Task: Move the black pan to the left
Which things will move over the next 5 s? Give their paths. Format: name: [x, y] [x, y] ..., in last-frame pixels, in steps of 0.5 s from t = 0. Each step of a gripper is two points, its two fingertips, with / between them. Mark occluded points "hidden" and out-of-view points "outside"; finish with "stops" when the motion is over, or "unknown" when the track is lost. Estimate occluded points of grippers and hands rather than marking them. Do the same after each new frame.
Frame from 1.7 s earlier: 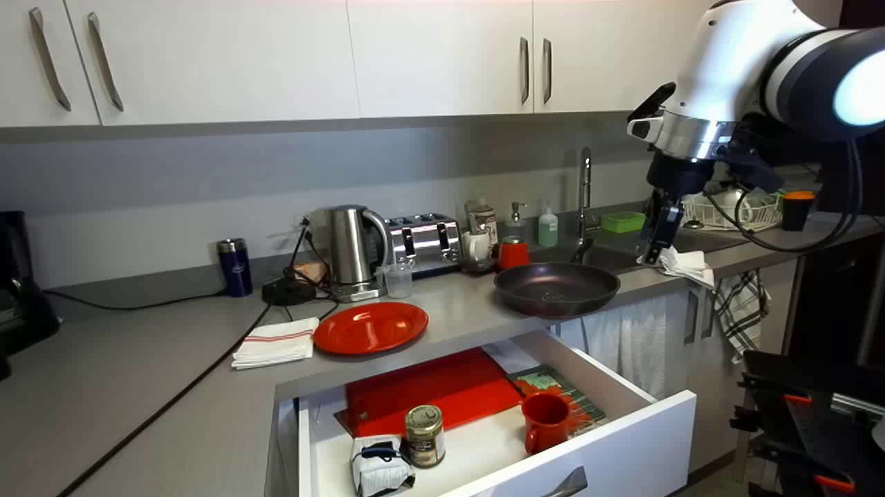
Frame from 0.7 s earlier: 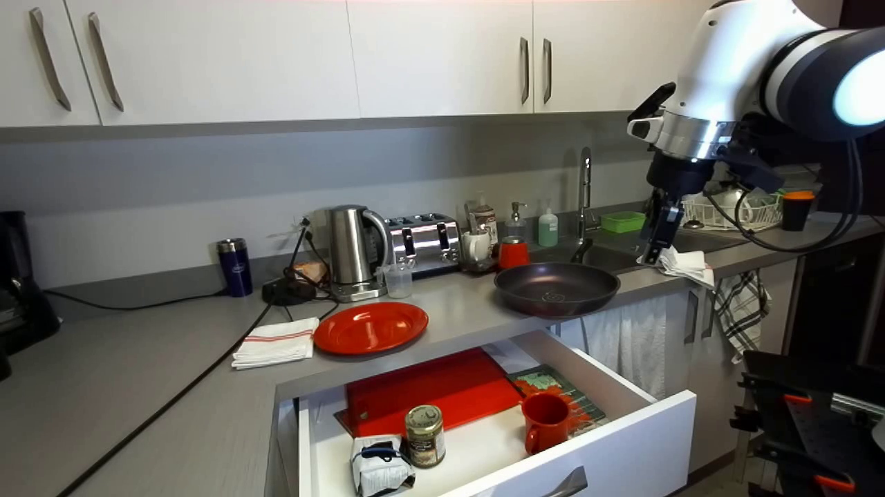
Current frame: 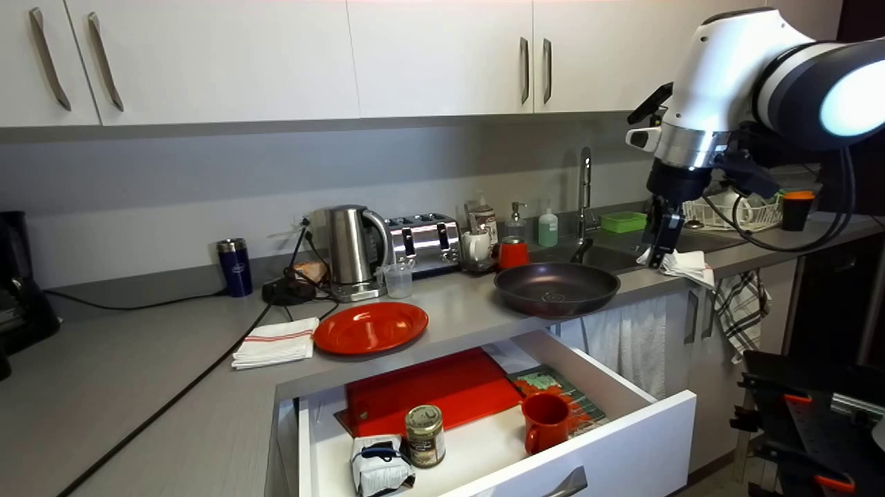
gripper: [645, 244]/[649, 269] [642, 237]/[647, 261] [634, 222]/[638, 243] [622, 215]/[613, 223] [609, 212]/[590, 207] [608, 216]/[584, 202] [618, 220]/[592, 205] [614, 239]/[588, 223] [599, 232]/[575, 214] [608, 241]/[585, 223] [617, 248]/[594, 230]

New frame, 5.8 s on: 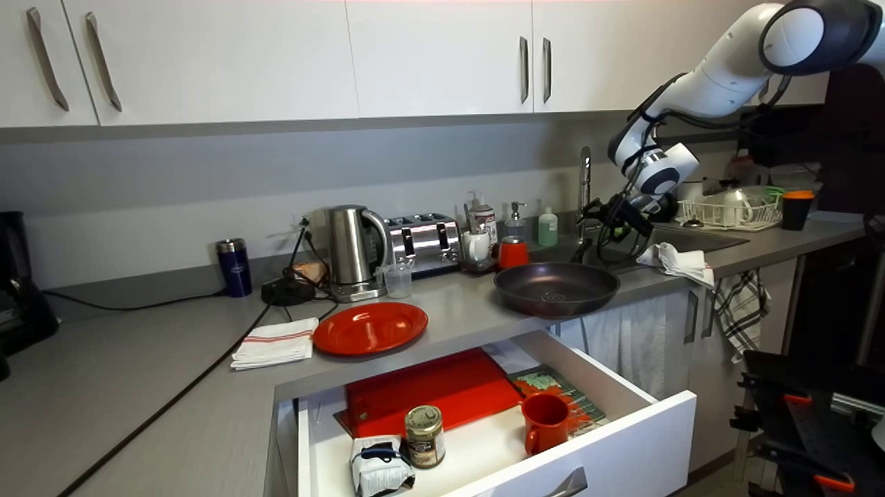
black frying pan: [557, 286] [557, 286] [557, 286] [557, 286] [556, 286] [551, 291] [546, 294] [540, 296] [535, 297] [525, 294] [513, 294]
gripper: [599, 246]/[578, 228] [594, 257]/[573, 240] [586, 253]/[572, 242] [581, 252]/[574, 246] [579, 253]/[572, 246] [571, 256]/[565, 249] [568, 259]/[562, 253] [564, 264]/[558, 257] [568, 265]/[562, 258] [580, 260]/[575, 252] [585, 255]/[580, 246]

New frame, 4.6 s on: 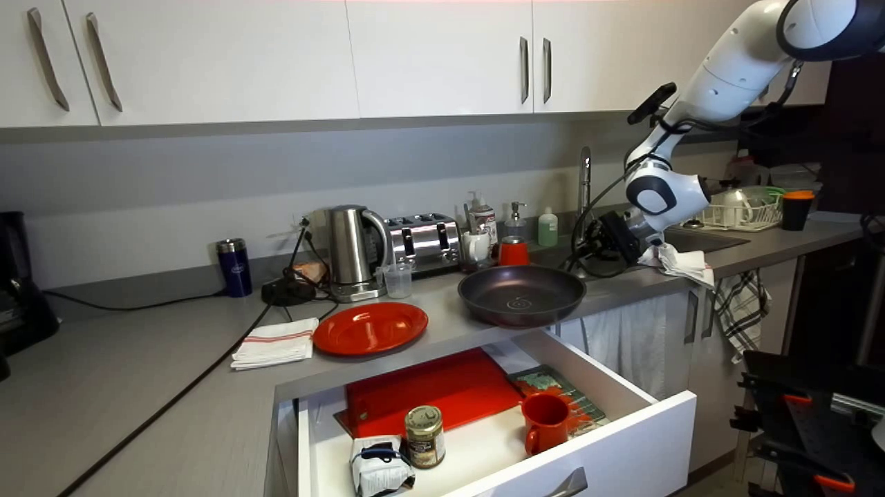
black frying pan: [523, 293] [511, 295] [501, 302] [509, 298] [517, 295] [510, 290] [501, 285] [492, 280] [482, 282] [478, 285] [466, 288]
gripper: [583, 258]/[579, 250] [583, 255]/[578, 247] [578, 259]/[573, 250] [584, 260]/[579, 250] [597, 258]/[593, 249] [605, 259]/[601, 250] [601, 256]/[598, 247] [583, 256]/[580, 246] [573, 257]/[570, 247] [567, 262]/[564, 252] [555, 265]/[552, 256]

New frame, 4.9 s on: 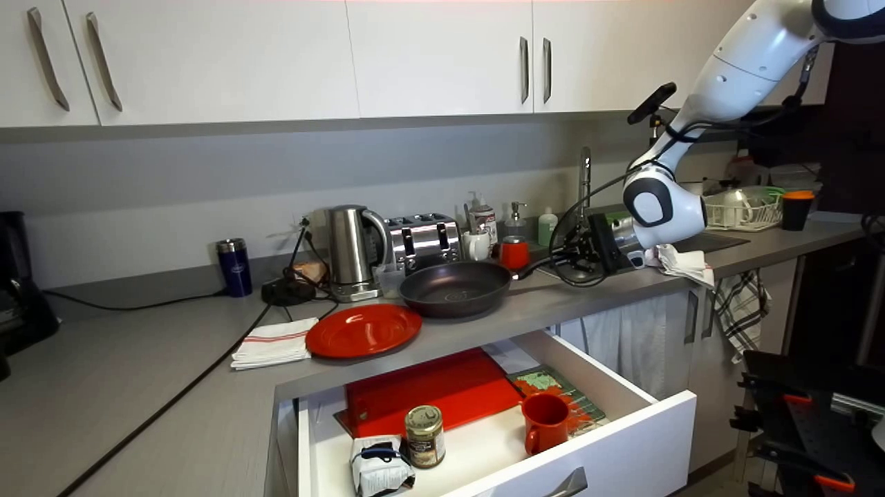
clear plastic cup: [391, 282] [376, 290] [369, 294] stops
gripper: [556, 265]/[553, 255] [551, 272]/[544, 250] [552, 273]/[543, 243] [554, 273]/[545, 241] [560, 280]/[552, 248] [572, 292]/[564, 261] [592, 290]/[586, 260] [599, 265]/[591, 235] [611, 236]/[600, 205] [617, 232]/[599, 206] [607, 248]/[588, 236]

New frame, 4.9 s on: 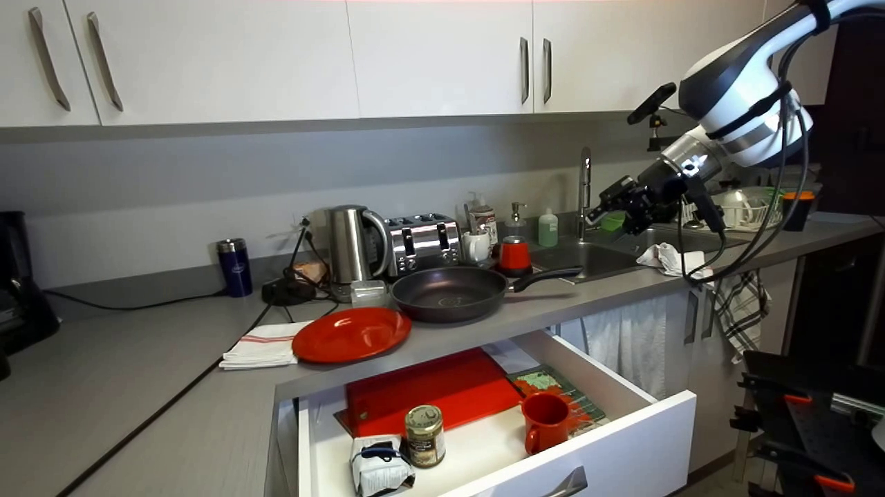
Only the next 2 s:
gripper: [607, 243]/[588, 225] [630, 268]/[616, 264] [663, 265]/[658, 264] [667, 265]/[666, 265] [667, 265]/[666, 265]

